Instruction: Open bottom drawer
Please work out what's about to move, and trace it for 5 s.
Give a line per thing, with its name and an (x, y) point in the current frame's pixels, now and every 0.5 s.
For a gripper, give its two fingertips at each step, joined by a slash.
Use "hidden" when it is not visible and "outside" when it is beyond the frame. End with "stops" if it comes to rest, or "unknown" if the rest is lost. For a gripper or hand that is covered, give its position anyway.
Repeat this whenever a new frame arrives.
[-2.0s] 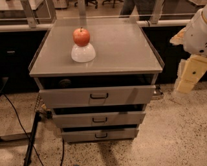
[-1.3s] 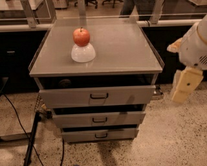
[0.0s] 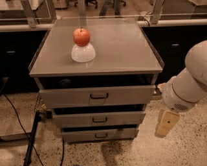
robot gripper with yellow fingers: (158, 86)/(159, 136) (153, 95)/(152, 142) (149, 104)/(146, 149) (140, 114)/(134, 155) (134, 122)/(128, 160) (131, 124)/(126, 161) (128, 128)/(125, 163) (125, 131)/(122, 162) (124, 131)/(120, 161) (123, 131)/(119, 160) (122, 131)/(118, 159)

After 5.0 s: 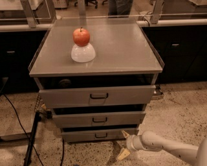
gray drawer with black handle: (100, 135) (100, 135) (100, 135) (100, 135) (100, 135) (100, 135) (100, 135) (100, 135) (100, 136) (100, 138) (100, 139)
robot gripper with yellow fingers: (122, 131)/(118, 159) (121, 129)/(117, 156) (120, 127)/(116, 154) (119, 125)/(115, 151) (120, 125)/(114, 149) (118, 126)/(114, 148) (117, 126)/(114, 149) (118, 127)/(114, 150) (119, 129)/(116, 152) (120, 131)/(118, 154) (120, 132)/(120, 155)

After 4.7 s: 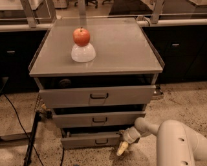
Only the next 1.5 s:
robot gripper with yellow fingers: (120, 131)/(118, 155) (121, 133)/(120, 156) (121, 135)/(122, 158) (122, 137)/(123, 160)

